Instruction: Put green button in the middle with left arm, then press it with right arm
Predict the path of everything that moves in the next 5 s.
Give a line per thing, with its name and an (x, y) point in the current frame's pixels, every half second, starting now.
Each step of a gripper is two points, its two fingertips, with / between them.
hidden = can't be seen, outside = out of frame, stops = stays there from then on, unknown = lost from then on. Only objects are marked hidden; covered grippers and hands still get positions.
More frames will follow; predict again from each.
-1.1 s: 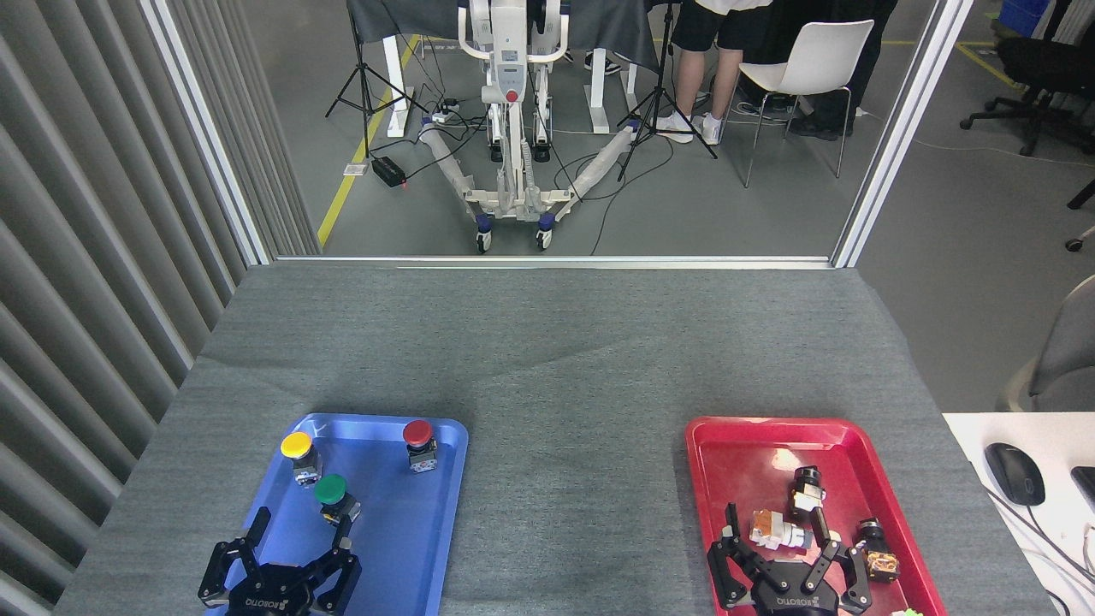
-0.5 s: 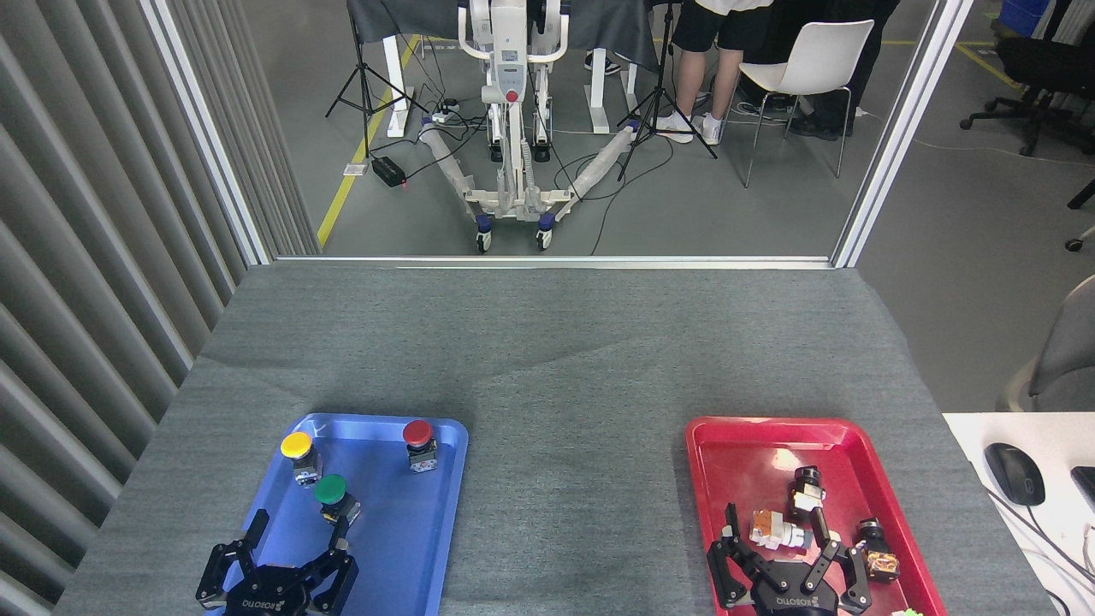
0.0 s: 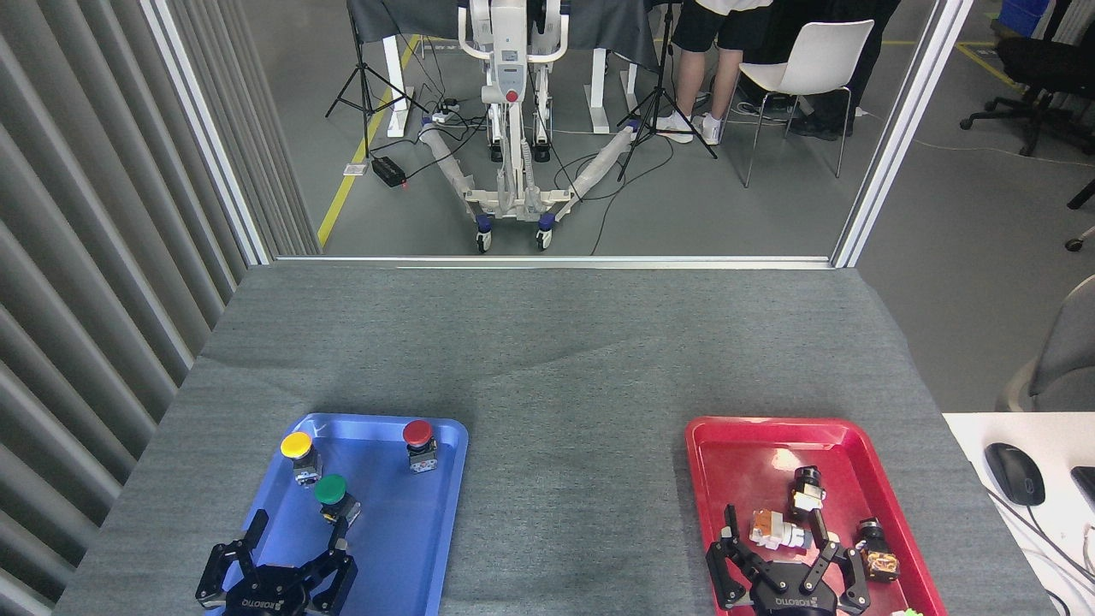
green push button: (337, 500) (337, 500) (337, 500) (337, 500) (337, 500) (337, 500) (336, 499) (348, 492) (449, 471) (557, 503) (579, 510)
robot's left gripper: (272, 506)/(344, 513) (272, 504)/(344, 512) (273, 503)/(346, 511) (274, 503)/(346, 512) (290, 510)/(358, 518) (298, 504)/(360, 514) (326, 487)/(358, 494) (343, 493)/(343, 493) (479, 464)/(479, 464) (587, 508)/(587, 508) (563, 488)/(608, 536)

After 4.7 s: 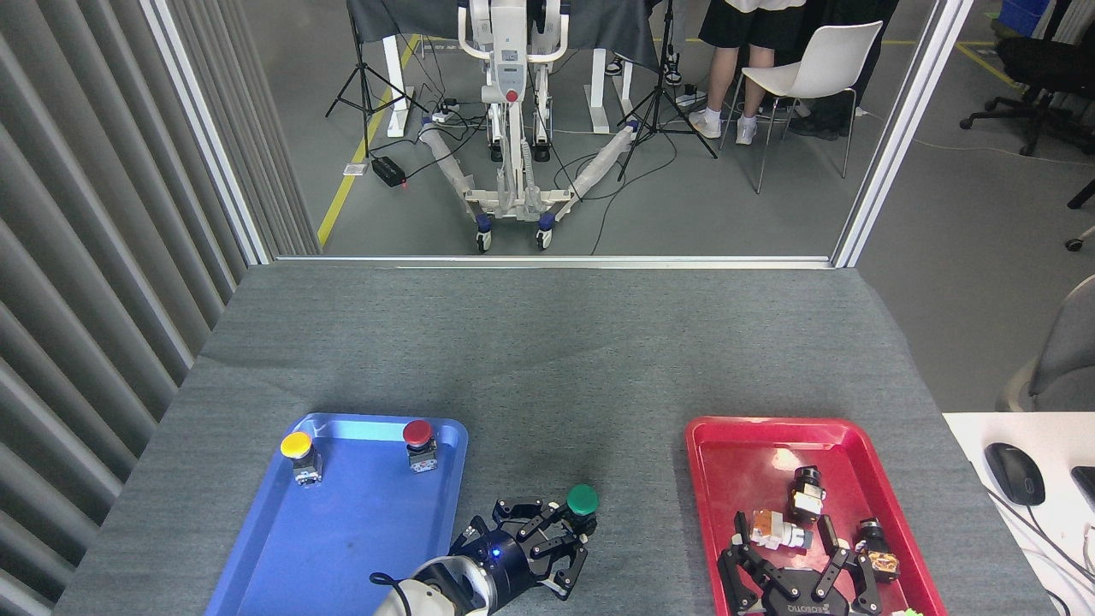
robot's left gripper: (581, 501)/(602, 524) (563, 485)/(609, 533) (437, 460)/(501, 490) (299, 498)/(372, 498) (295, 504)/(367, 504) stops
robot's right gripper: (815, 517)/(738, 516) (814, 517)/(737, 516) (804, 518)/(728, 518) (731, 496)/(671, 498) (618, 469)/(618, 469) (576, 469)/(576, 469) (554, 495)/(554, 495) (558, 498)/(558, 498) (589, 475)/(589, 475) (718, 489)/(646, 493) (791, 523)/(714, 518)

